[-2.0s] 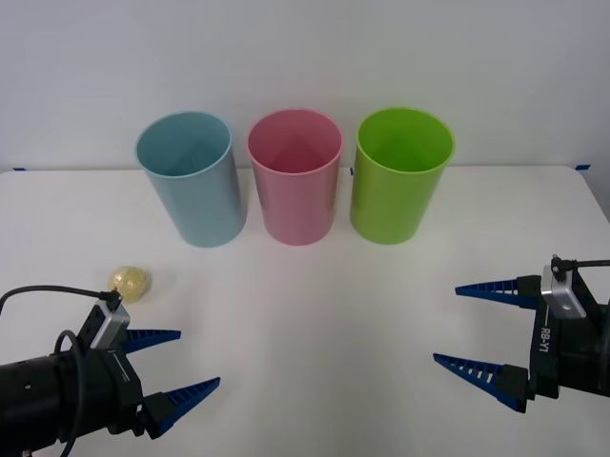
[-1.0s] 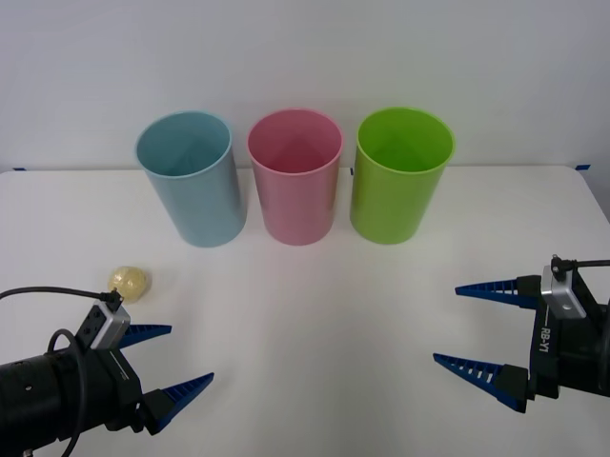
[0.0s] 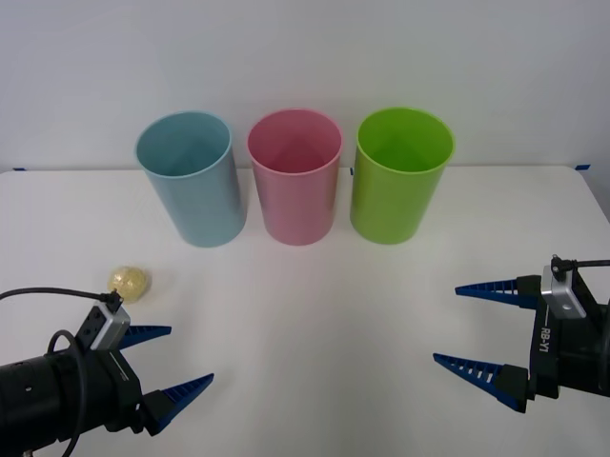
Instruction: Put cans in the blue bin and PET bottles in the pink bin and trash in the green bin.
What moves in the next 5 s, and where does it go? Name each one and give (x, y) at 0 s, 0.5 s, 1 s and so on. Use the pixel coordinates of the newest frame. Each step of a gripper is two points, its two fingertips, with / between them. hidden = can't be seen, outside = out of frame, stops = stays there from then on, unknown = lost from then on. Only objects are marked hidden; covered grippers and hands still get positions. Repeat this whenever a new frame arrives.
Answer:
robot's left gripper: (209, 377)/(171, 332) (209, 376)/(169, 333) (184, 334)/(137, 309) (130, 309)/(78, 288) (110, 295)/(60, 276) (135, 279)/(88, 265) (135, 282)/(89, 270) (142, 288)/(98, 279) (151, 290)/(108, 281) (159, 285)/(118, 277) (148, 285)/(126, 280)

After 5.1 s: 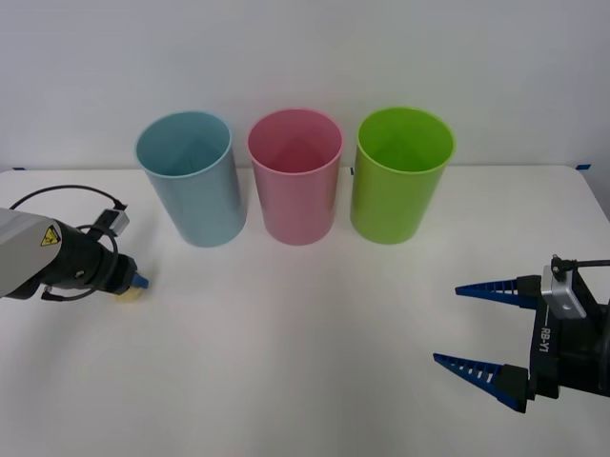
crumpled yellow ball: (127, 285) (125, 287) (120, 286) (125, 276) (131, 267) (139, 244) (152, 182) (202, 118) (278, 61) (343, 34) (376, 29)
robot's left gripper: (143, 284)/(130, 282) (138, 286)/(133, 284) (135, 284)/(131, 281) (123, 296)/(119, 292) (137, 296)/(135, 291) (166, 243)/(164, 238) (174, 177)/(173, 172) (221, 108)/(218, 104) (304, 44)/(299, 42) (370, 14)/(364, 13) (401, 13)/(395, 12)

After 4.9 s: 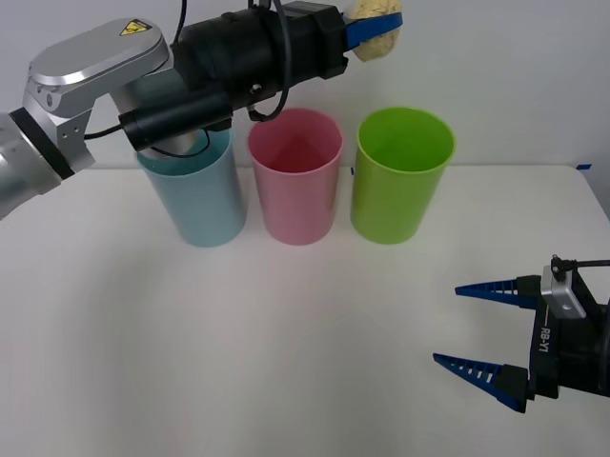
crumpled yellow ball: (373, 27) (396, 43) (417, 60) (421, 78) (416, 91) (409, 101) (403, 111) (399, 116) hidden hidden hidden
robot's left gripper: (398, 11)/(391, 11) (407, 29)/(401, 29) (442, 50)/(435, 49) (443, 76)/(436, 74) (431, 84)/(425, 83) (419, 103)/(413, 101) (415, 112)/(409, 110) (416, 113)/(410, 111) (436, 114)/(394, 103) (443, 109)/(389, 97) (468, 55)/(408, 47)

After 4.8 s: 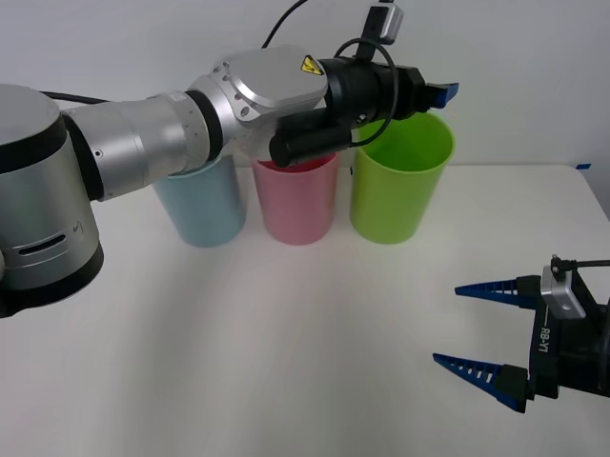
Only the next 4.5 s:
robot's left gripper: (457, 86)/(400, 77) (478, 22)/(415, 16) outside outside (252, 42)/(209, 3) (193, 148)/(160, 106) (175, 225)/(142, 191) (169, 287)/(132, 256) (169, 325)/(130, 296) (170, 337)/(130, 305)

